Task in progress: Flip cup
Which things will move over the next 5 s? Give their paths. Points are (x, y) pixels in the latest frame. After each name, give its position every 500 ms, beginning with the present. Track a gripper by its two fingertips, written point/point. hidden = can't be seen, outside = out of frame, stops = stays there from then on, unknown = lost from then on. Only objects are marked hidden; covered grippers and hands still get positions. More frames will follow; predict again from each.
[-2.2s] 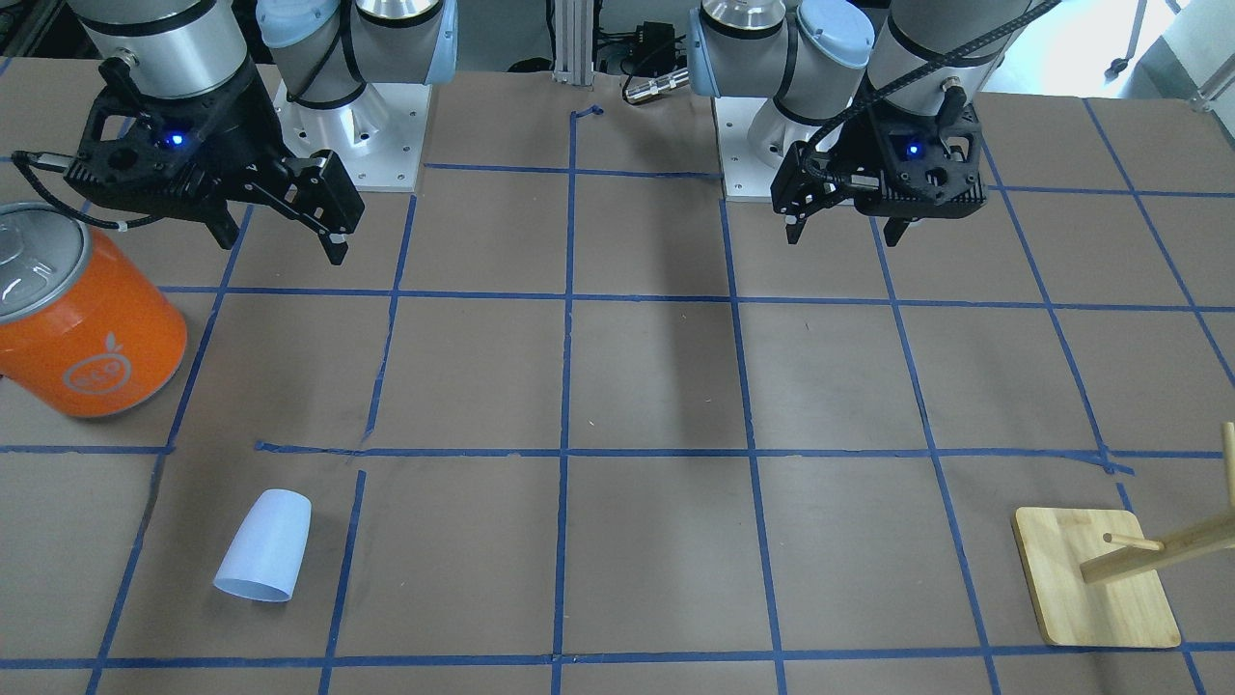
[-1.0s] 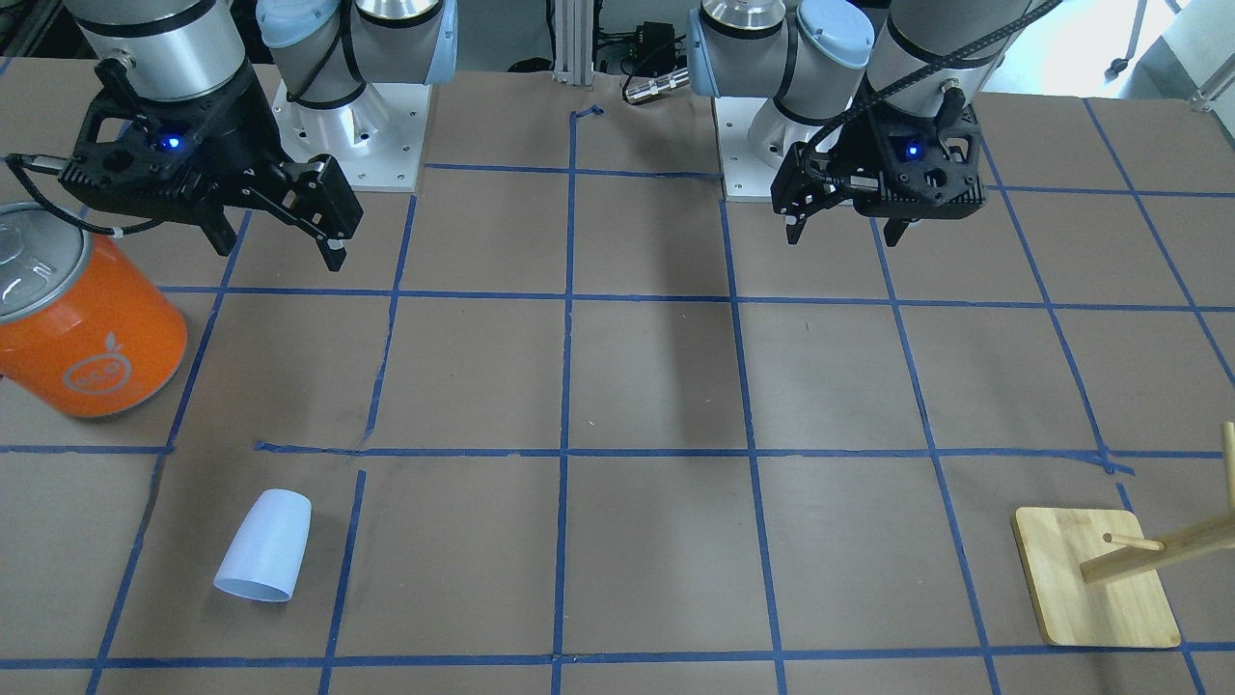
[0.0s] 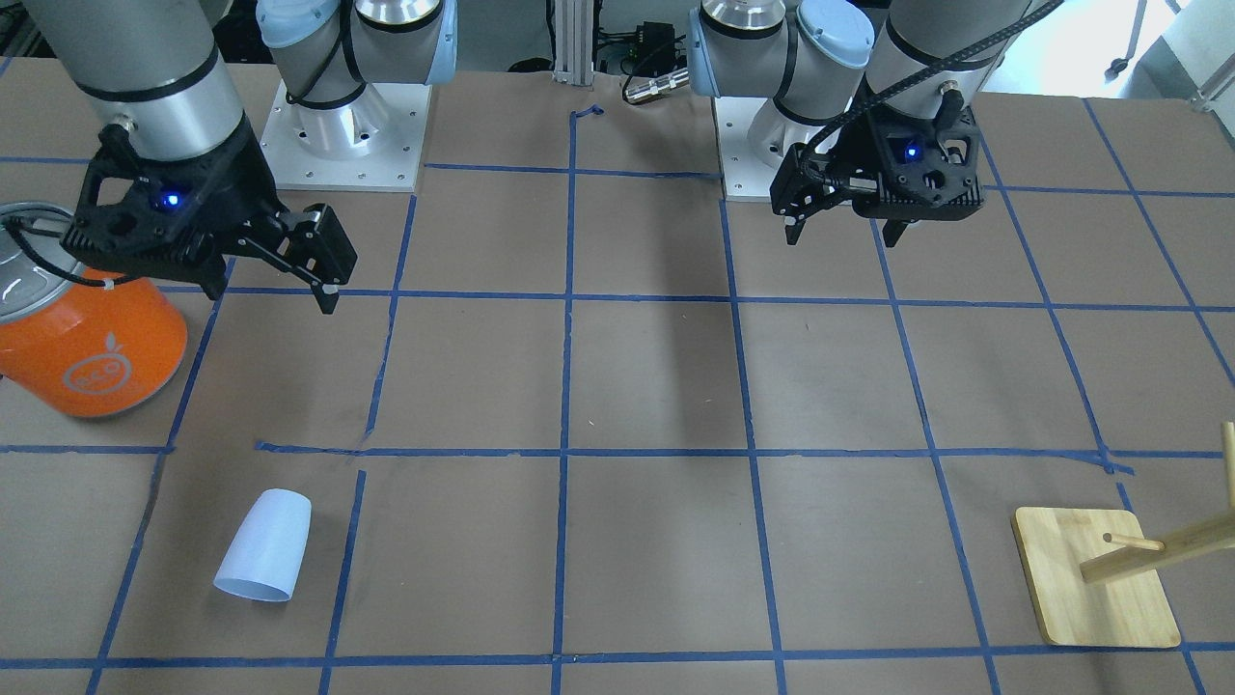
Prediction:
pale blue cup: (264, 546) (266, 546) (268, 546) (270, 546) (263, 549) (258, 552) (315, 540) (377, 528) (490, 514) (588, 501) (595, 492)
robot's right gripper: (328, 308)/(227, 295) (300, 428)/(206, 413) (314, 523)/(232, 510) (315, 552)/(248, 542) (282, 551)/(259, 550) (258, 543)/(237, 553) (259, 530)/(245, 547) (390, 517)/(383, 536) (542, 501)/(538, 519) (613, 489)/(611, 506) (606, 473)/(603, 489)

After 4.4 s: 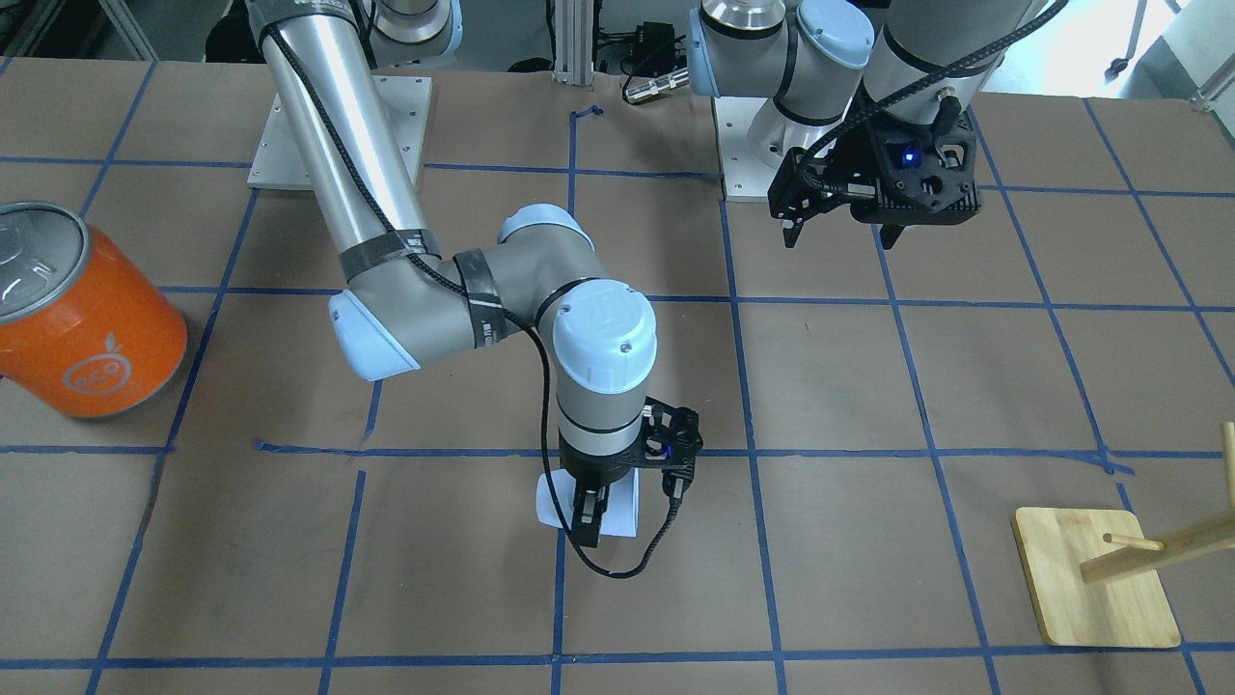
pale blue cup: (587, 502) (594, 493) (601, 484) stops
robot's left gripper: (879, 243)/(791, 243) (880, 244)/(792, 243) (880, 244)/(792, 243) (880, 244)/(792, 244) (880, 245)/(792, 245) (876, 258)/(790, 258) (839, 342)/(758, 337) (766, 418)/(696, 403) (715, 476)/(658, 459) (694, 507)/(643, 492) (688, 509)/(638, 495)
robot's right gripper: (611, 490)/(608, 507) (607, 474)/(604, 490) (610, 473)/(607, 489) (614, 461)/(606, 506) (622, 444)/(604, 511) (562, 378)/(519, 448) (402, 293)/(314, 351) (340, 265)/(231, 294) (314, 283)/(202, 287) (315, 280)/(204, 282) (338, 258)/(238, 253)

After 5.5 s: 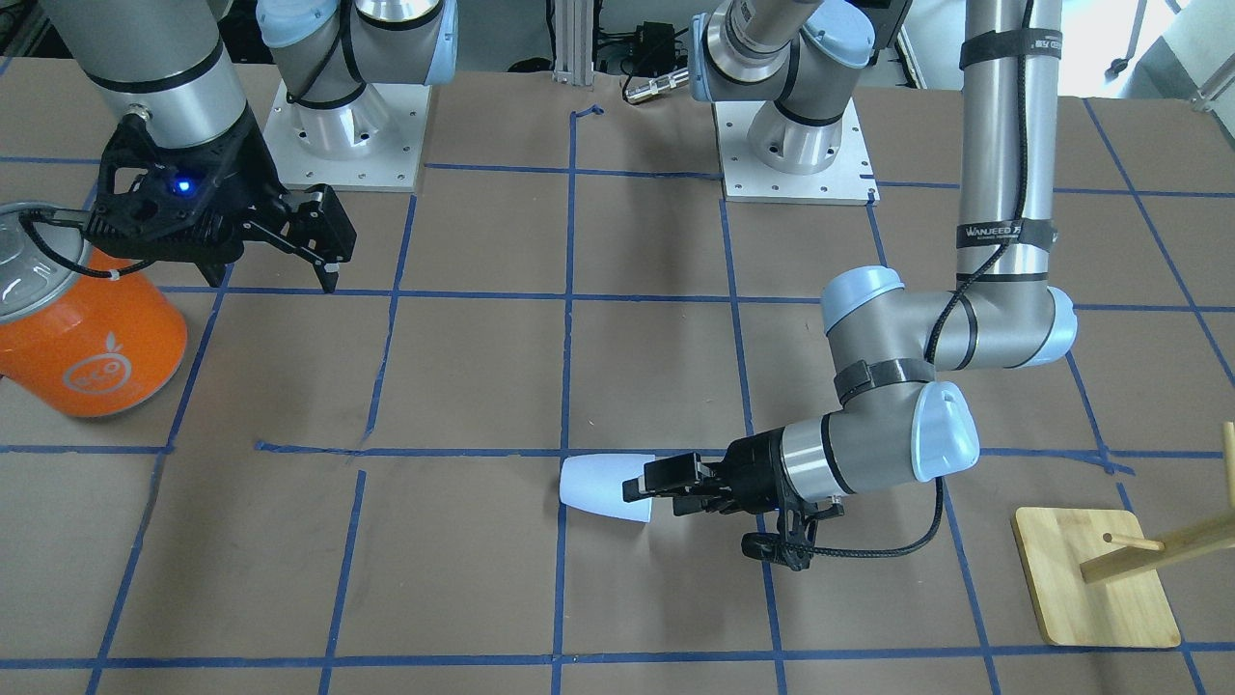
pale blue cup: (608, 486) (608, 486) (608, 486) (639, 492) (699, 502) (759, 513) (831, 543) (865, 556) (875, 555) (885, 554) (886, 554)
robot's left gripper: (670, 505)/(624, 492) (646, 472)/(605, 462) (640, 477)/(605, 466) (620, 474)/(613, 472) (644, 475)/(639, 474) (738, 499)/(731, 499) (812, 539)/(805, 539) (859, 549)/(852, 549) (861, 549)/(853, 549) (899, 543)/(834, 543) (922, 450)/(833, 448)

